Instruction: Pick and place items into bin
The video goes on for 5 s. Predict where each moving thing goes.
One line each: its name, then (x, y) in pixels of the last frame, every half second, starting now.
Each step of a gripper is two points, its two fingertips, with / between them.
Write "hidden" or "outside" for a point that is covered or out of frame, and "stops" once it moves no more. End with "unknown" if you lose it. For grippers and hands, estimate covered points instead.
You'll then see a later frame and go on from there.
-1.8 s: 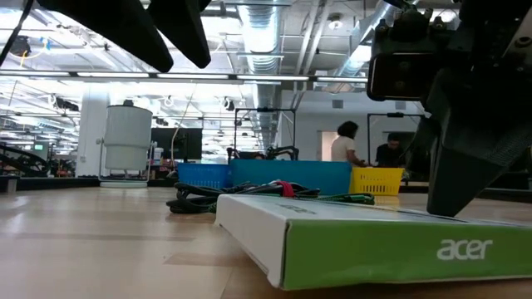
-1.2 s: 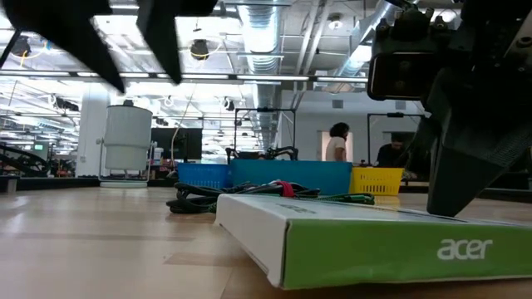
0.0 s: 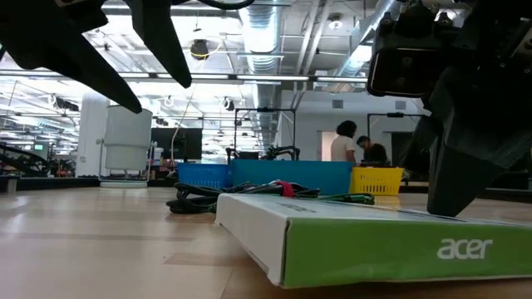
green and white Acer box: (387, 236) (388, 230) (388, 230) (388, 229) (388, 229) (387, 236) (386, 237) (386, 238) (393, 246) (401, 245) (410, 226)
robot's left gripper: (185, 84)/(142, 108) (196, 67)/(152, 91) (184, 41)/(127, 71) (230, 110)/(169, 165) (223, 115)/(149, 177) (260, 168)/(195, 235) (283, 167)/(224, 234) (290, 182)/(227, 247) (326, 194)/(265, 265) (374, 201)/(316, 285) (353, 206)/(331, 243)
robot's right gripper: (464, 256)/(464, 256) (466, 257)/(466, 257) (466, 257)/(466, 257) (461, 256)/(461, 256) (460, 256)/(460, 256) (459, 255)/(459, 255) (459, 255)/(459, 255) (458, 254)/(458, 254) (456, 254)/(456, 254) stops

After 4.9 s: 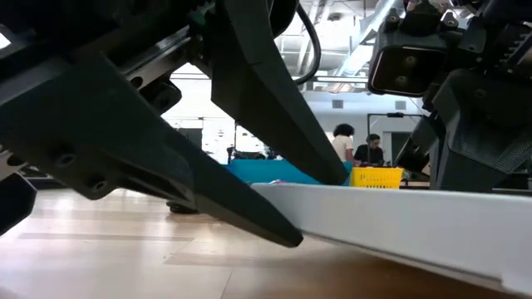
green and white Acer box: (407, 229) (423, 212) (425, 204) (407, 211) (390, 217) (380, 221) (377, 222) (373, 223) (377, 217) (382, 210) (383, 217)
robot's left gripper: (355, 204)/(328, 250) (347, 197)/(340, 210) (353, 171)/(351, 176) (346, 161)/(346, 161) (346, 159)/(346, 160) (347, 175)/(347, 176) stops
robot's right gripper: (453, 253)/(453, 253) (451, 249)/(451, 249) (434, 199)/(434, 199) (417, 149)/(417, 149) (374, 132)/(374, 133) (423, 190)/(423, 190) (451, 228)/(451, 228) (448, 232)/(448, 232) (448, 206)/(448, 206) (437, 208)/(437, 208) (445, 216)/(445, 216)

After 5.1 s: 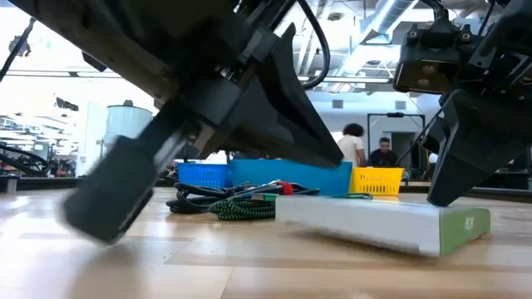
green and white Acer box: (382, 223) (374, 229) (374, 225) (374, 223) (374, 223) (374, 222) (374, 227) (374, 226) stops
robot's left gripper: (342, 163)/(342, 163) (306, 126)/(306, 126) (144, 217)/(144, 217) (200, 216)/(163, 247) (248, 198)/(208, 247) (256, 194)/(217, 243) (265, 194)/(231, 239) (274, 193)/(242, 235) (296, 189)/(265, 232) (304, 194)/(274, 235) (304, 195)/(273, 236)
robot's right gripper: (445, 222)/(445, 222) (446, 232)/(446, 232) (448, 234)/(448, 234) (448, 234)/(448, 234) (447, 233)/(447, 233) (446, 233)/(446, 233) (449, 238)/(449, 238) (443, 238)/(443, 238) (442, 239)/(442, 239) (438, 238)/(438, 238) (437, 238)/(437, 238)

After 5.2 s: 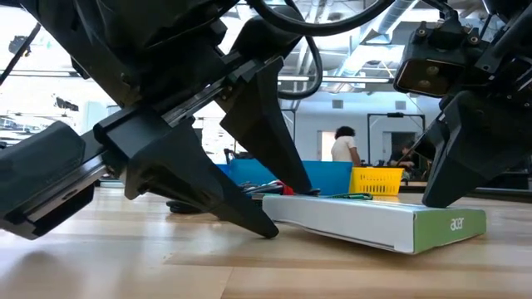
green and white Acer box: (374, 222) (376, 220) (380, 212) (385, 203) (389, 196) (392, 187) (383, 133) (306, 74) (225, 57) (193, 86) (205, 119)
robot's left gripper: (308, 193)/(279, 234) (315, 195)/(287, 233) (333, 213)/(309, 255) (320, 217)/(317, 225) (328, 206)/(325, 212) (330, 195)/(328, 201) (335, 145)/(333, 150) (271, 65)/(269, 69) (204, 43)/(204, 46) (174, 77)/(174, 79) (200, 121)/(199, 123)
robot's right gripper: (437, 238)/(437, 238) (436, 238)/(436, 238) (434, 237)/(434, 237) (432, 236)/(432, 236) (423, 205)/(423, 205) (389, 94)/(389, 94) (398, 81)/(398, 81) (394, 52)/(394, 52) (387, 59)/(387, 59) (366, 81)/(366, 81) (353, 99)/(353, 99)

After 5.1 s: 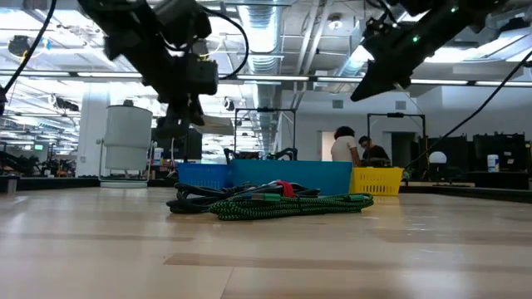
green and white Acer box: (209, 125) (214, 136) (213, 141) (212, 145) (210, 149) (209, 152) (209, 153) (209, 154) (205, 159) (204, 164) hidden
robot's left gripper: (203, 121)/(203, 123) (207, 130)/(207, 132) (205, 135)/(204, 137) (203, 139)/(203, 141) (204, 138)/(202, 141) (204, 137)/(203, 142) (203, 138)/(201, 143) (204, 140)/(202, 145) (199, 144)/(196, 151) stops

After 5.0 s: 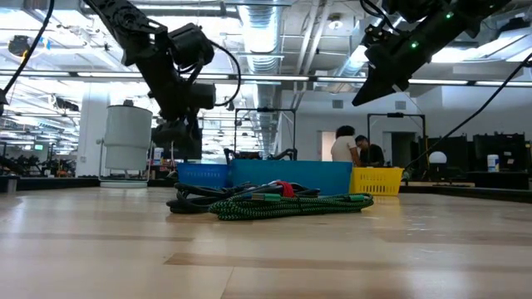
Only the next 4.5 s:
green braided cable bundle: (291, 206) (291, 206) (291, 206) (295, 205) (304, 203) (314, 201) (302, 166) (285, 124) hidden hidden
robot's left gripper: (200, 141)/(196, 151) (198, 120)/(198, 123) (192, 25)/(195, 15) outside outside outside outside outside outside outside
robot's right gripper: (354, 107)/(354, 107) (351, 96)/(351, 96) (353, 90)/(351, 99) (338, 155)/(336, 162) (361, 210)/(349, 207) (364, 213)/(357, 211) (353, 117)/(352, 118) (300, 106)/(300, 106) (311, 123)/(314, 122) (345, 120)/(350, 120)

